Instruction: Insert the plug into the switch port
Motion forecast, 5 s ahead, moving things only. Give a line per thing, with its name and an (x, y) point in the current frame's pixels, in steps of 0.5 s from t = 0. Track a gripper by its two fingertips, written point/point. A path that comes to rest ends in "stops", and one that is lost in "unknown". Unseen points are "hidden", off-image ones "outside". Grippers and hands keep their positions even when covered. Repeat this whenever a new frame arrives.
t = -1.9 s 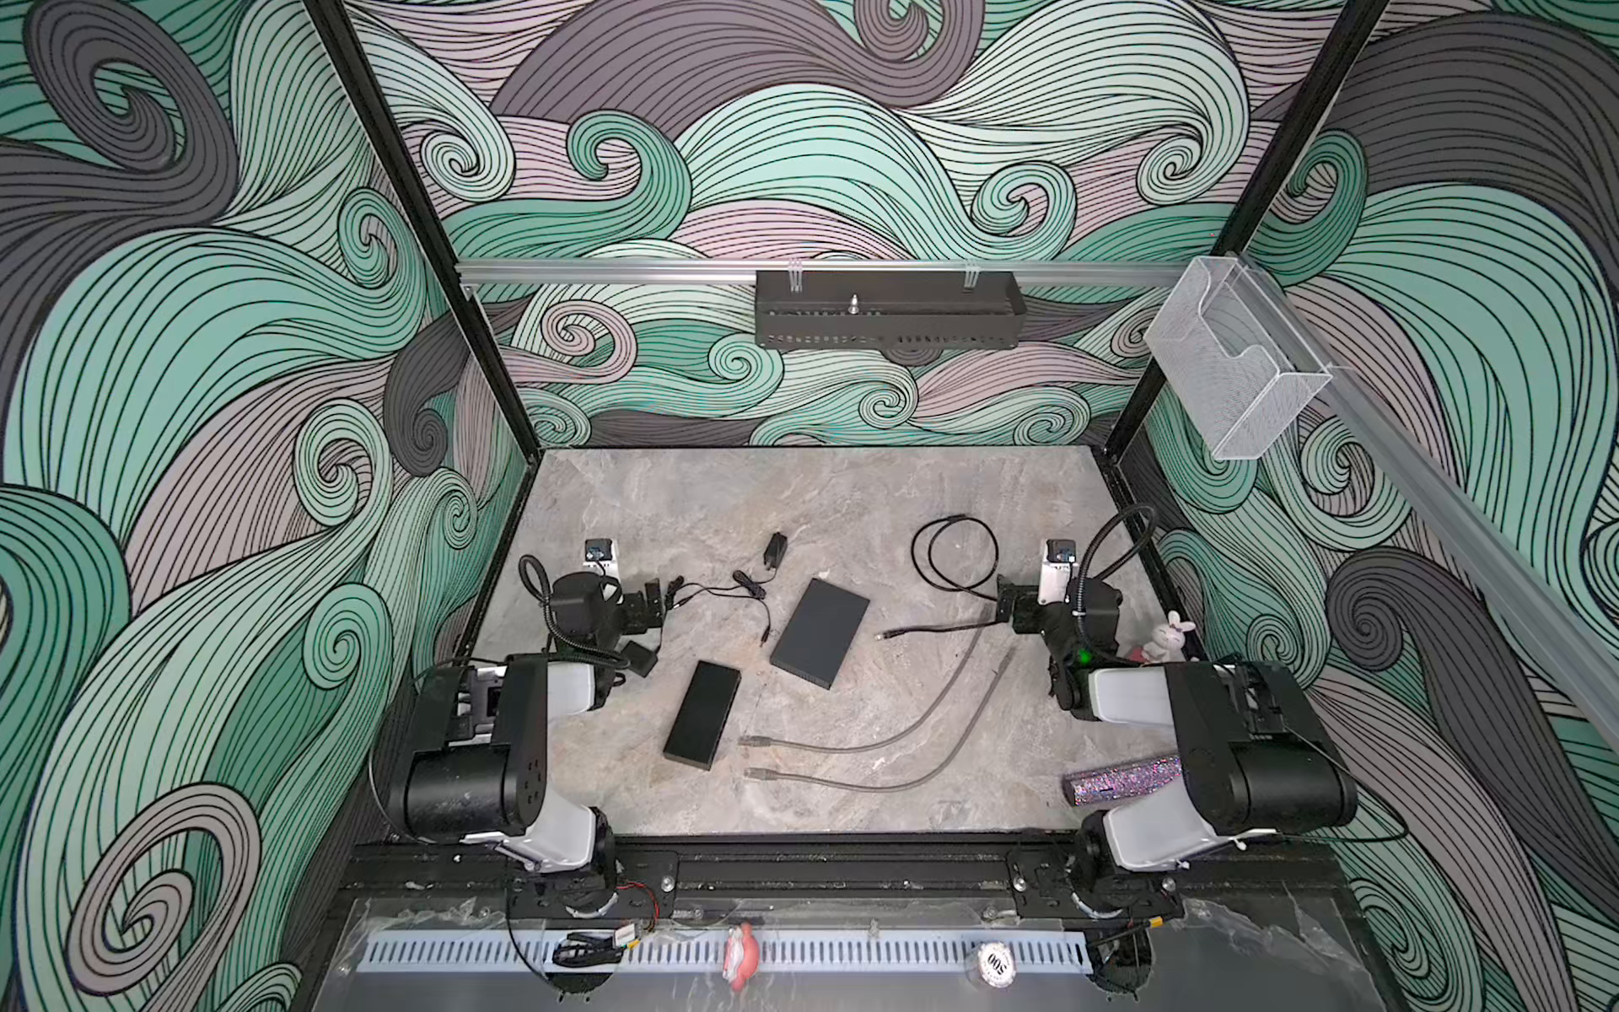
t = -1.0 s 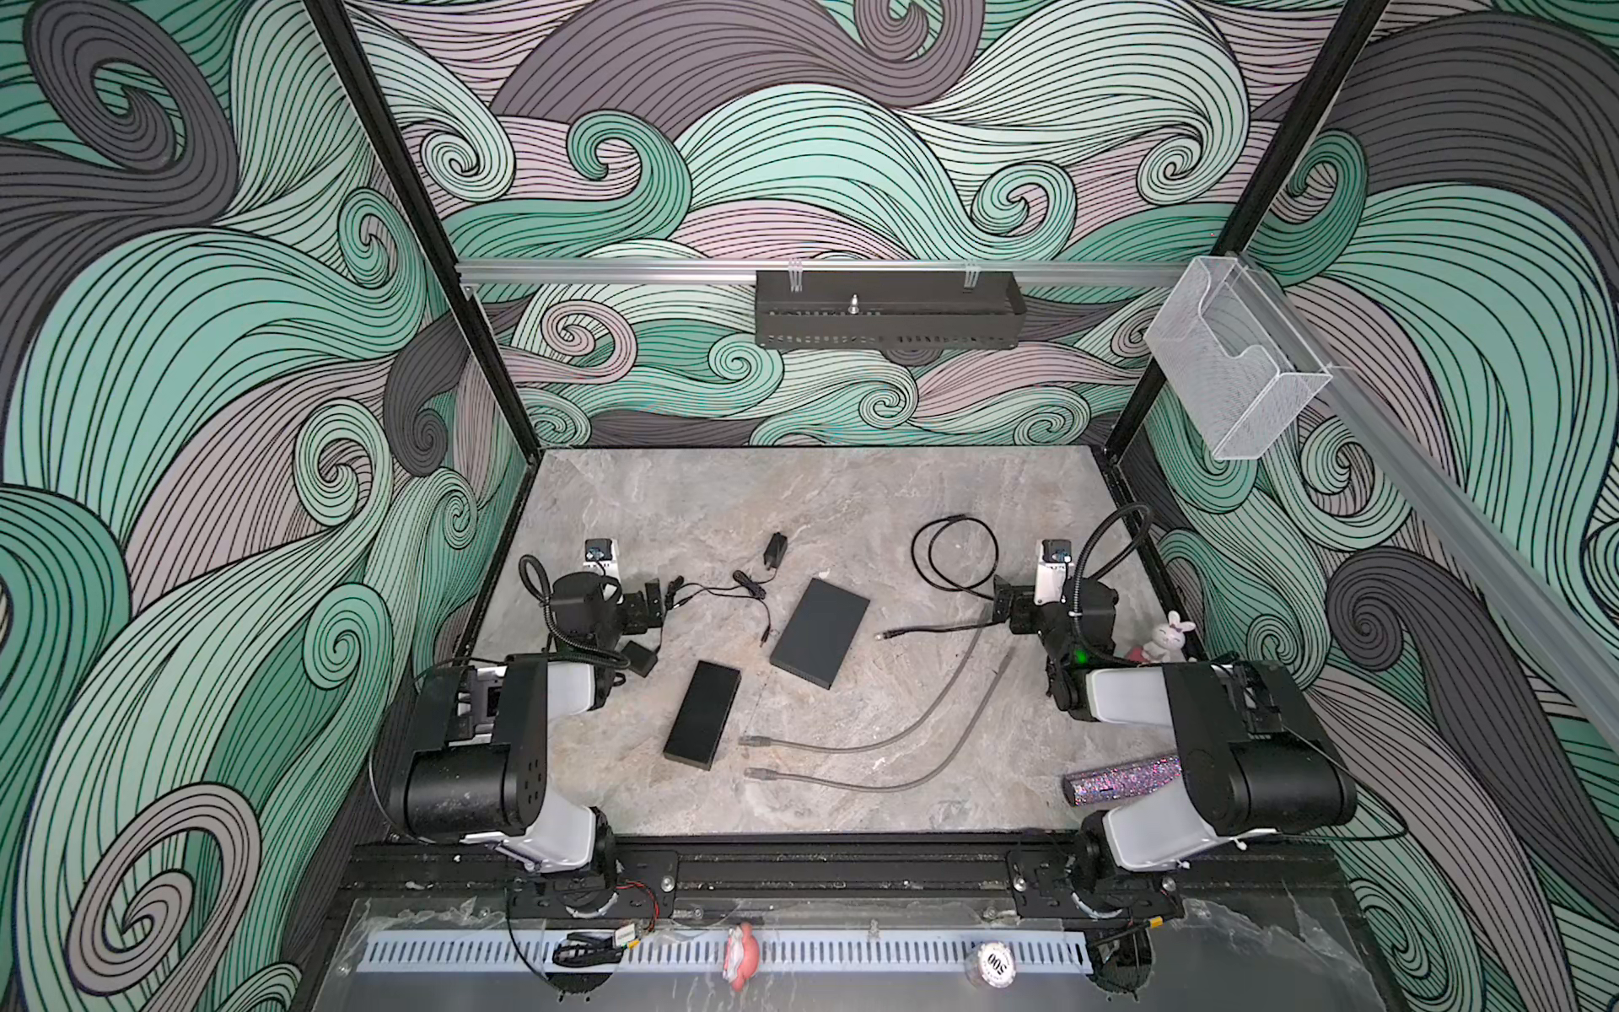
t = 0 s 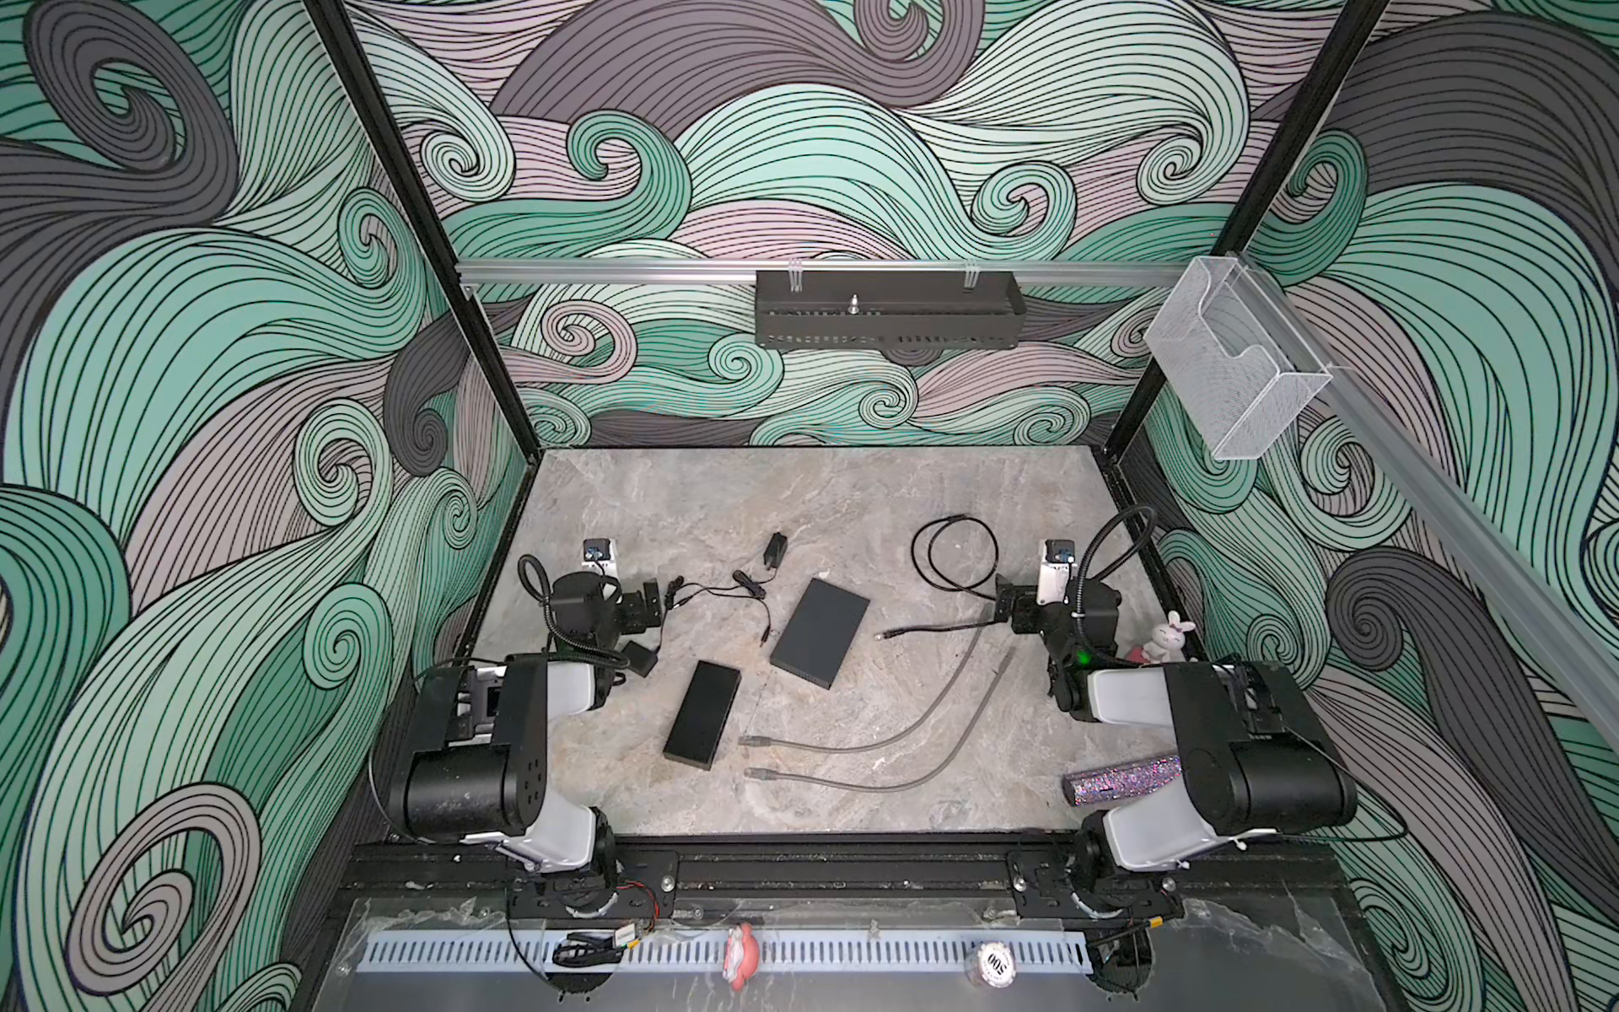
black power adapter with cord and plug: (665, 625) (665, 625) (665, 625) (665, 625) (665, 625) (665, 625) (665, 625) (665, 621) (698, 621) (741, 620) (800, 624)
robot's left gripper: (596, 586)/(654, 582) (566, 491)/(629, 476) (609, 635)/(657, 604) (611, 644)/(662, 626) (629, 644)/(677, 626) (633, 639)/(680, 622) (634, 640)/(681, 623) (634, 639)/(681, 623) (647, 633)/(687, 620) (679, 617)/(720, 607) (737, 604)/(774, 606)
robot's right gripper: (999, 577)/(1058, 576) (1027, 499)/(1091, 511) (811, 578)/(868, 555) (715, 625)/(756, 606) (757, 610)/(776, 598) (767, 613)/(781, 605) (769, 611)/(771, 610) (758, 610)/(759, 609) (774, 585)/(775, 585) (798, 577)/(799, 577) (842, 576)/(842, 576)

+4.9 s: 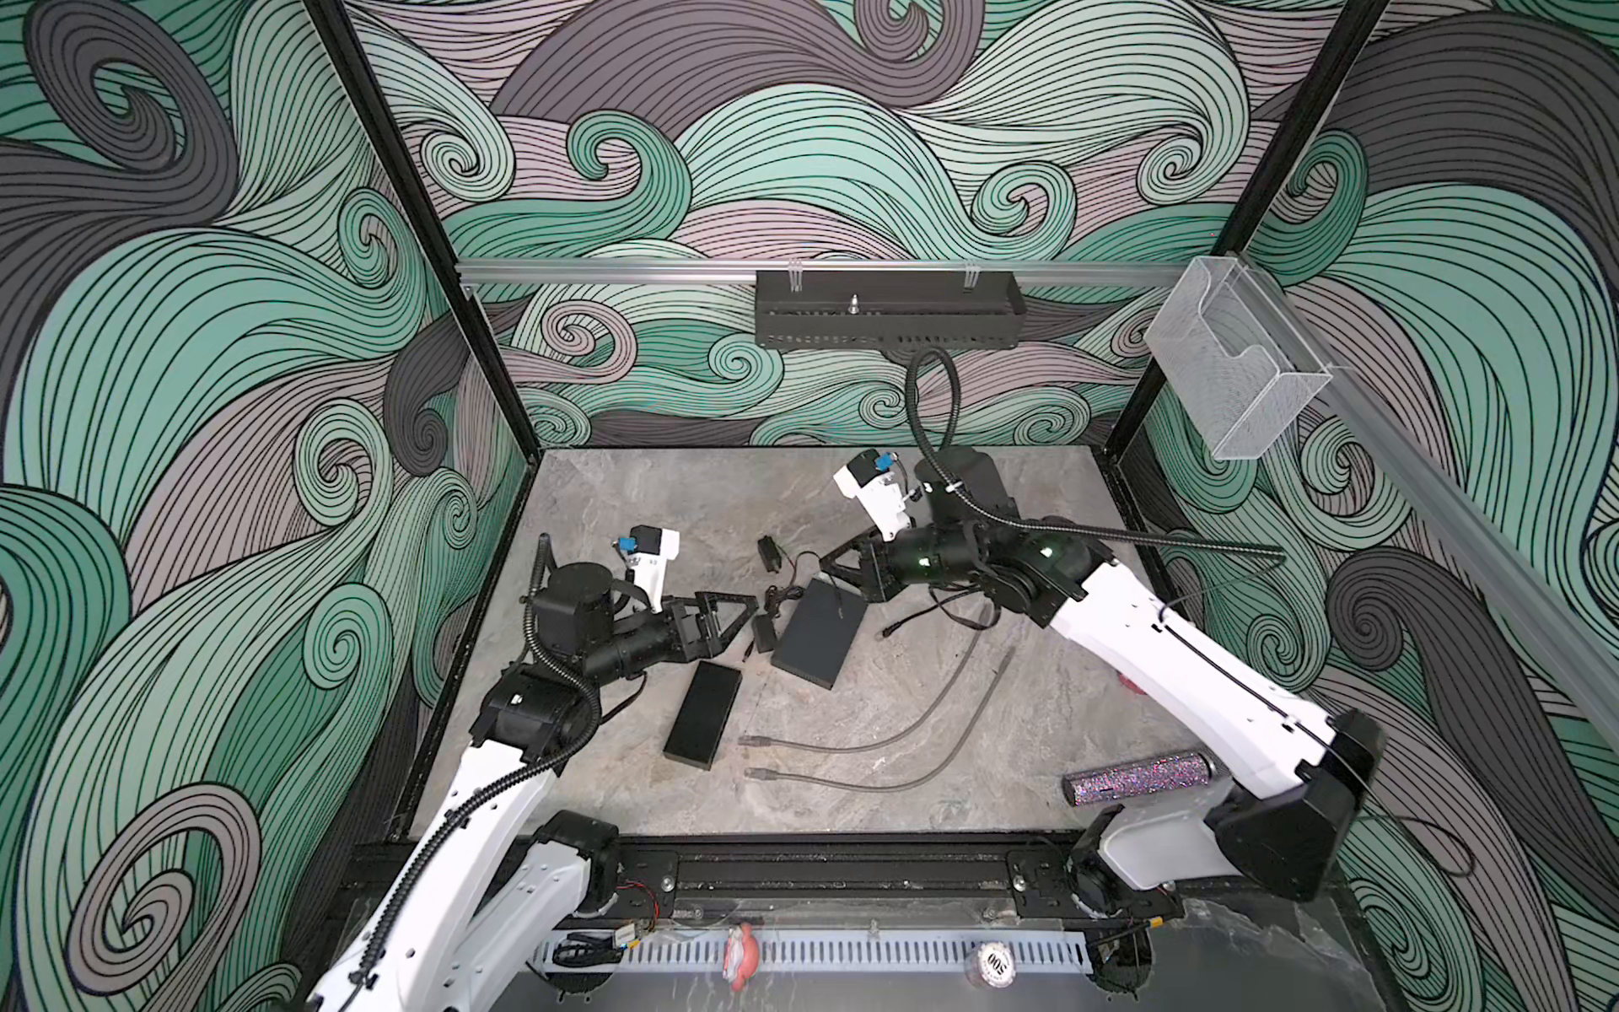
black power adapter with cord and plug: (779, 612) (885, 673) (917, 700) (901, 676) (889, 663) (886, 665) (883, 665) (880, 666) (876, 668) stops
robot's left gripper: (718, 605)/(755, 602) (804, 582)/(841, 601) (854, 576)/(885, 617) (856, 604)/(881, 646) (876, 630)/(894, 657) (883, 643)/(899, 663) (880, 645)/(899, 666) (882, 645)/(897, 663) (889, 647)/(892, 650) (882, 652)/(884, 655) (858, 704)/(858, 707)
robot's right gripper: (823, 563)/(823, 563) (917, 601)/(918, 601) (950, 626)/(951, 626) (946, 608)/(946, 608) (957, 613)/(958, 613) (943, 605)/(944, 606) (919, 601)/(920, 602) (908, 605)/(909, 605) (908, 603)/(909, 604) (912, 611)/(947, 613) (904, 723)/(916, 696)

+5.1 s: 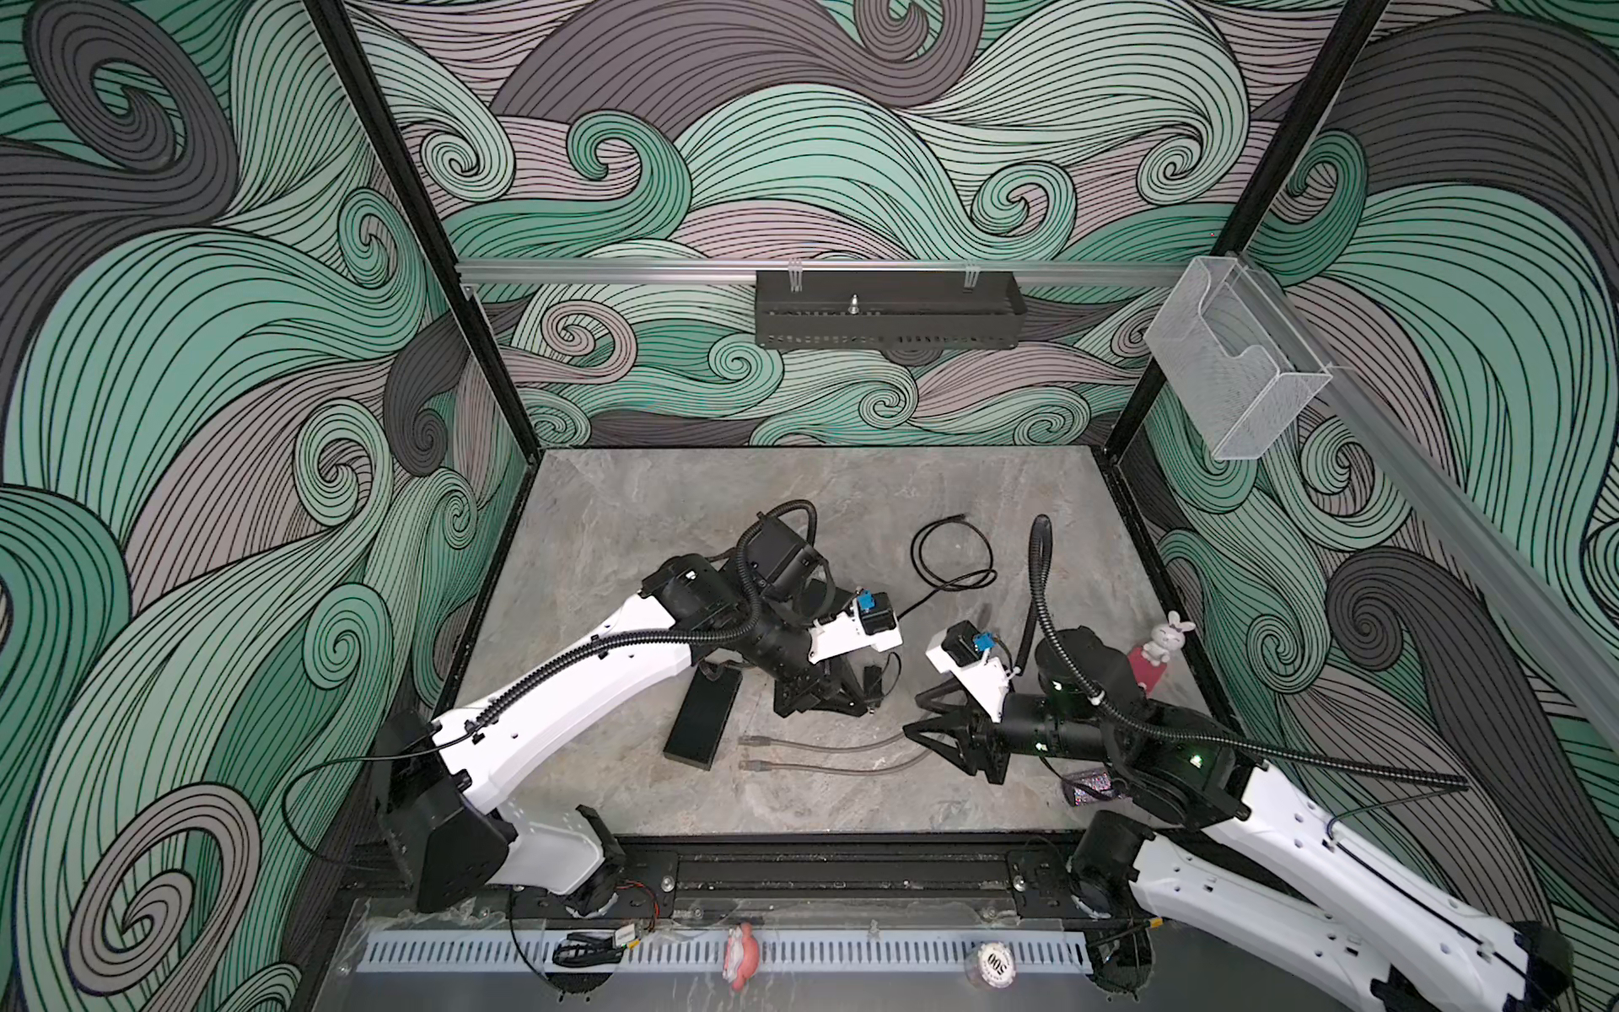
robot's left gripper: (863, 707)/(863, 710) (881, 695)/(882, 696) (858, 667)/(860, 667) (832, 676)/(834, 679) (847, 707)/(848, 711) (850, 713)/(851, 716) (850, 722)/(851, 725) (835, 683)/(852, 722) (736, 606)/(778, 620) (736, 608)/(777, 615) (709, 634)/(762, 636)
robot's right gripper: (904, 730)/(916, 703) (912, 728)/(915, 702) (899, 694)/(902, 674) (888, 717)/(888, 695) (879, 714)/(877, 703) (873, 716)/(870, 700) (868, 711)/(867, 704) (871, 710)/(871, 708) (966, 619)/(967, 618) (950, 567)/(950, 566) (924, 639)/(924, 637)

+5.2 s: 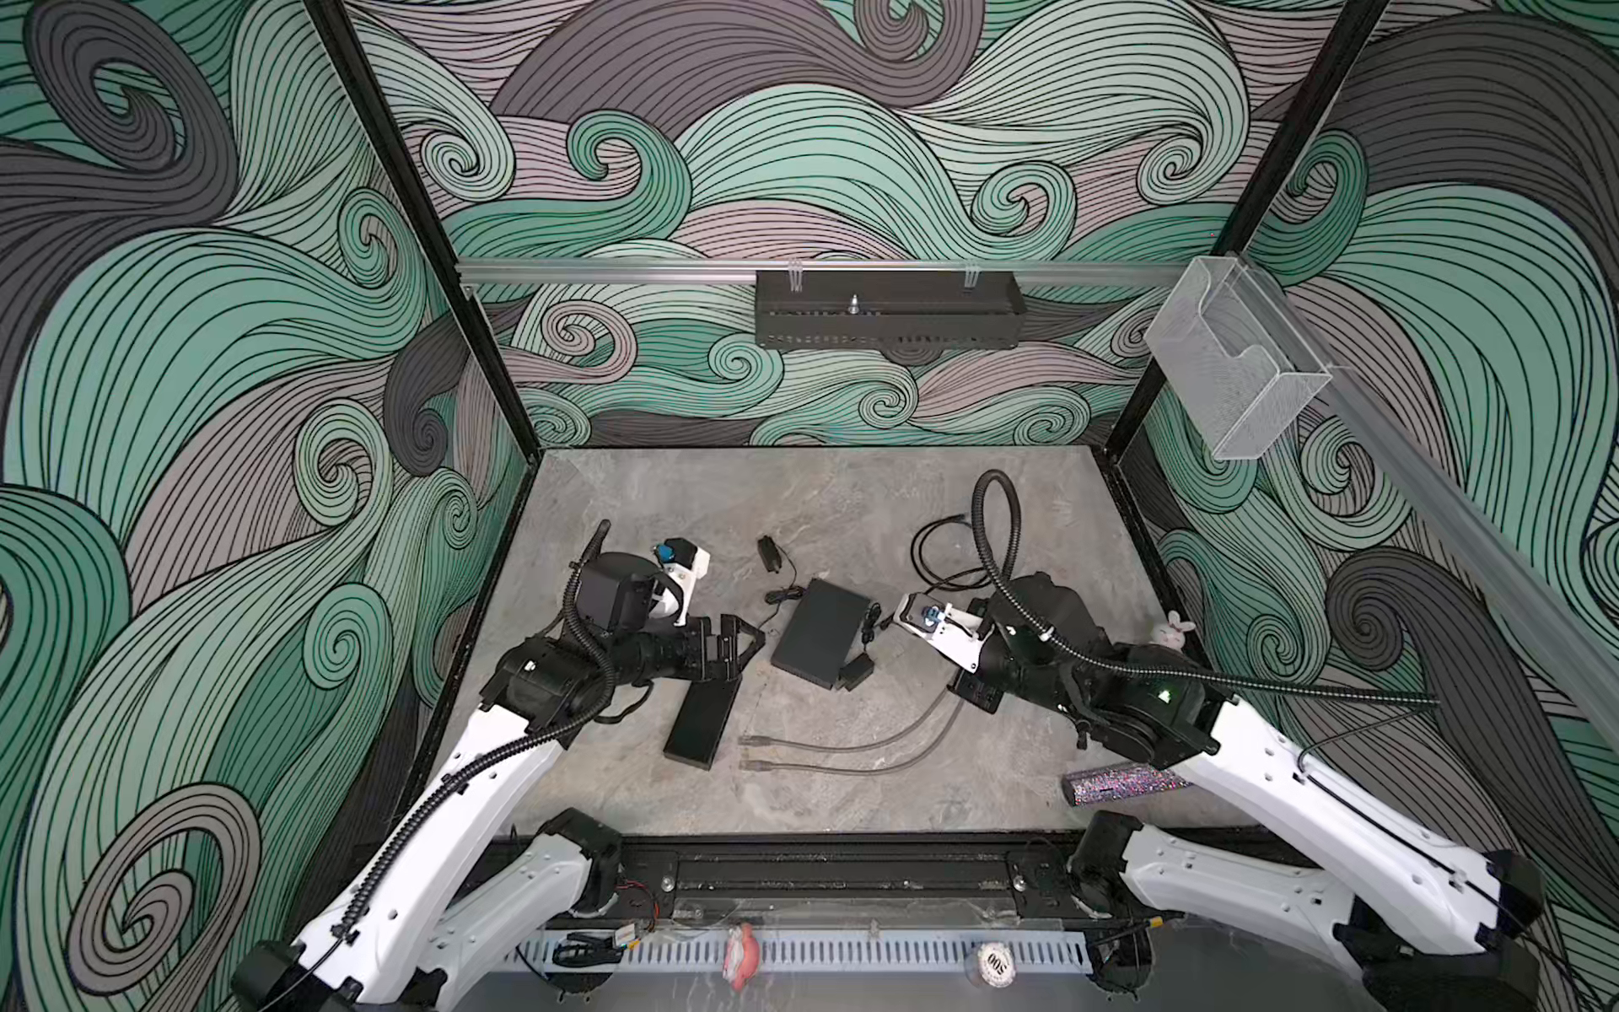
small black network switch: (703, 713) (703, 713) (703, 713) (703, 713) (703, 713) (707, 703) (722, 664) (711, 684) (693, 701) (698, 696) (706, 678)
black power adapter with cord and plug: (870, 648) (866, 660) (842, 681) (863, 696) (880, 698) (881, 698) (884, 698) (886, 699) (880, 701) (880, 701) (898, 676)
robot's left gripper: (710, 636)/(762, 637) (703, 633)/(758, 625) (683, 685)/(722, 661) (681, 689)/(740, 670) (674, 696)/(736, 702) (683, 713)/(730, 719) (713, 630)/(751, 641) (706, 669)/(711, 710) (708, 673)/(697, 713) (711, 665)/(692, 721) (718, 563)/(738, 629)
robot's right gripper: (928, 635)/(929, 634) (900, 605)/(900, 604) (827, 731)/(827, 730) (888, 702)/(889, 701) (906, 713)/(907, 712) (906, 713)/(906, 712) (909, 713)/(910, 711) (905, 721)/(906, 720) (885, 732)/(885, 731) (894, 735)/(895, 733) (914, 637)/(914, 636)

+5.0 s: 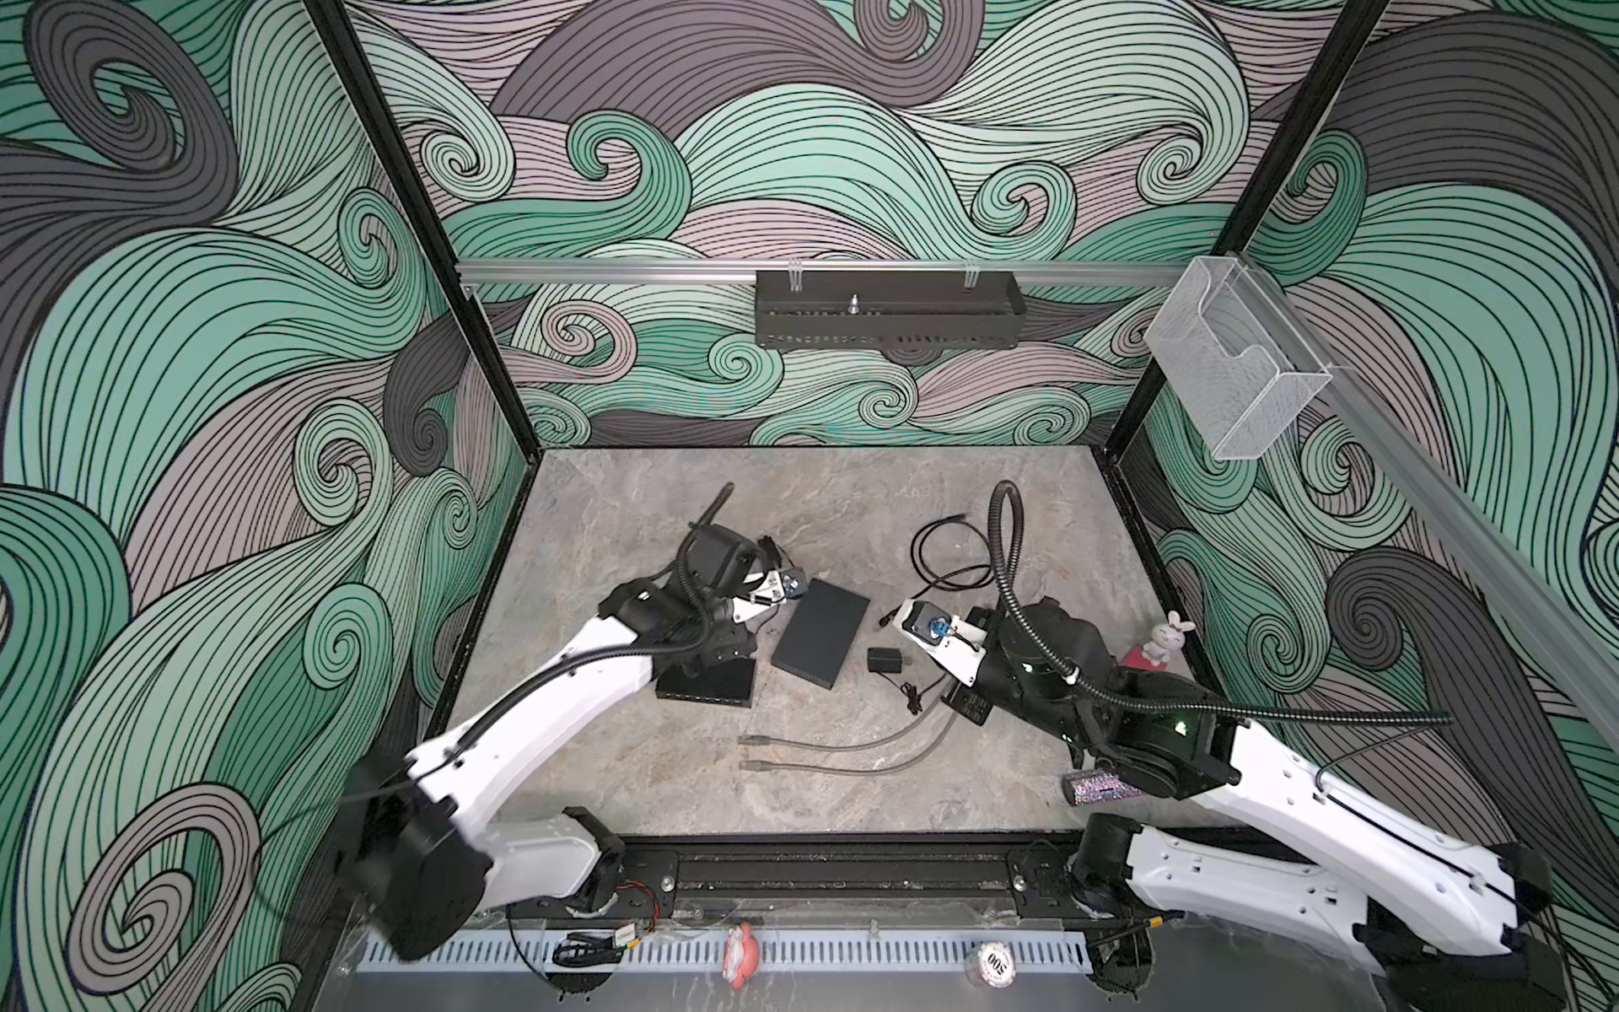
black power adapter with cord and plug: (898, 676) (868, 689) (860, 692) (854, 690) stops
robot's left gripper: (718, 563)/(738, 629) (652, 588)/(717, 601) (649, 665)/(688, 635) (662, 667)/(686, 643) (662, 669)/(685, 647) (664, 663)/(682, 647) (648, 668)/(674, 647) (654, 672)/(670, 660) stops
robot's right gripper: (914, 637)/(914, 636) (840, 687)/(840, 686) (777, 704)/(778, 703) stops

